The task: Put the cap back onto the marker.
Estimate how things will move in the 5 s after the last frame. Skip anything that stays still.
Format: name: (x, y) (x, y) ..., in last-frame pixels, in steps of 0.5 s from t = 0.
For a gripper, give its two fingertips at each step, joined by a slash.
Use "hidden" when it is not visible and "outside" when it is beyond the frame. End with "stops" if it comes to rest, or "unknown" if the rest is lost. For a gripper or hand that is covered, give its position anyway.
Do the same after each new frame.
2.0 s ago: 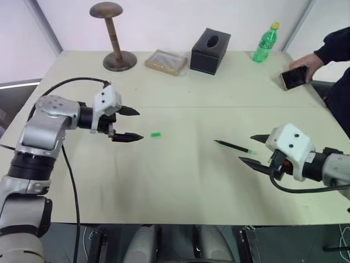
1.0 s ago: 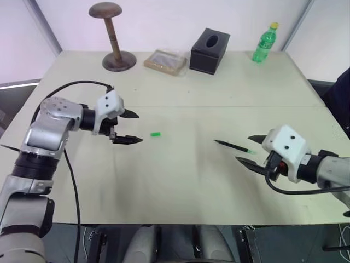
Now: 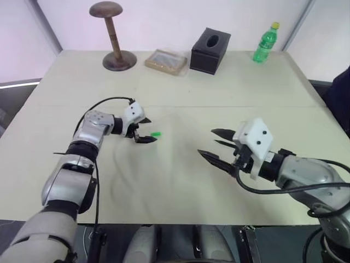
green marker cap: (155, 134) (155, 134) (157, 131) (162, 126) (168, 120) (168, 121) (167, 123) (170, 126) (179, 130) (184, 129) (188, 129)
black marker: (235, 147) (235, 147) (235, 147) (235, 147) (235, 147) (235, 147) (235, 147) (234, 146) (230, 139) (223, 138) (219, 136)
left gripper: (151, 122)/(157, 139) (154, 126)/(158, 141) (157, 129)/(159, 133) (162, 124)/(164, 128) (168, 118)/(169, 123) (168, 118)/(169, 124) (167, 120)/(168, 127) (170, 123)/(170, 130) (180, 128)/(180, 133) (186, 127)/(185, 131) (190, 127)/(189, 132)
right gripper: (211, 131)/(197, 150) (213, 131)/(199, 151) (217, 132)/(203, 150) (226, 135)/(214, 150) (234, 138)/(224, 150) (237, 142)/(230, 152) (236, 145)/(234, 149) (237, 145)/(235, 149) (233, 138)/(231, 143) (227, 136)/(225, 141) (224, 134)/(222, 139)

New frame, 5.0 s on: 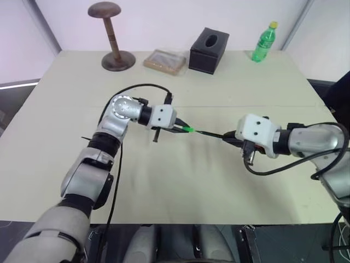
green marker cap: (188, 129) (190, 129) (190, 130) (189, 130) (190, 130) (193, 129) (196, 129) (194, 132) (192, 131) (186, 135) (216, 132)
black marker: (219, 136) (218, 135) (218, 136) (219, 136) (219, 135) (218, 135) (218, 134) (215, 138) (214, 137) (208, 140) (232, 140)
left gripper: (190, 127)/(189, 132) (192, 127)/(191, 132) (191, 128)/(190, 133) (191, 128)/(190, 133) (192, 128)/(191, 133) (195, 127)/(194, 132) (198, 126)/(197, 131) (196, 130)/(194, 135) (195, 129)/(193, 134) (201, 127)/(194, 146) (193, 117)/(187, 145)
right gripper: (224, 134)/(222, 139) (223, 133)/(221, 138) (223, 134)/(221, 139) (223, 134)/(222, 139) (224, 134)/(222, 138) (223, 133)/(221, 138) (223, 133)/(221, 138) (219, 136)/(217, 141) (218, 135)/(215, 140) (213, 138)/(211, 144) (235, 138)/(232, 144)

